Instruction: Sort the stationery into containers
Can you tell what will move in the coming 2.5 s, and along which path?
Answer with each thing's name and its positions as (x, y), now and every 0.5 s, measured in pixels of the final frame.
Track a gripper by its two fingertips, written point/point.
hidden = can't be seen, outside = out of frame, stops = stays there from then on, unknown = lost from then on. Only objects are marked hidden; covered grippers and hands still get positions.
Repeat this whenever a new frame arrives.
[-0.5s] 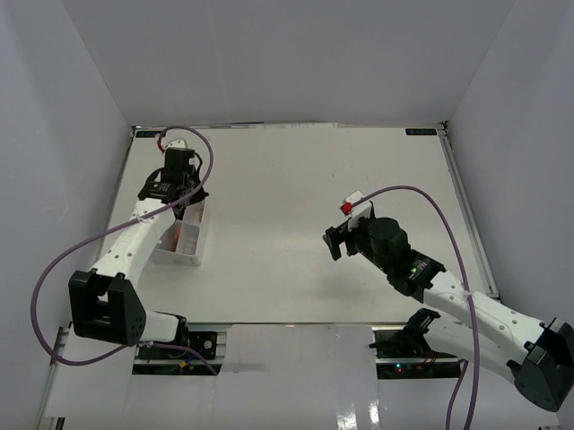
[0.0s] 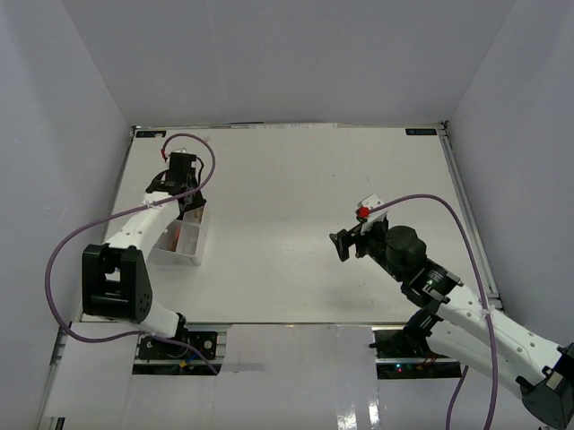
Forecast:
robot's left gripper: (189, 205)/(197, 203) (179, 198)/(202, 190) (135, 213)/(167, 200) (131, 262)/(164, 251) (144, 275)/(175, 265) (151, 276)/(182, 267)
robot's right gripper: (330, 234)/(356, 217) (344, 234)/(371, 219) (382, 227)/(415, 217) (403, 231)/(438, 224) (397, 232)/(432, 225) (394, 232)/(428, 224)

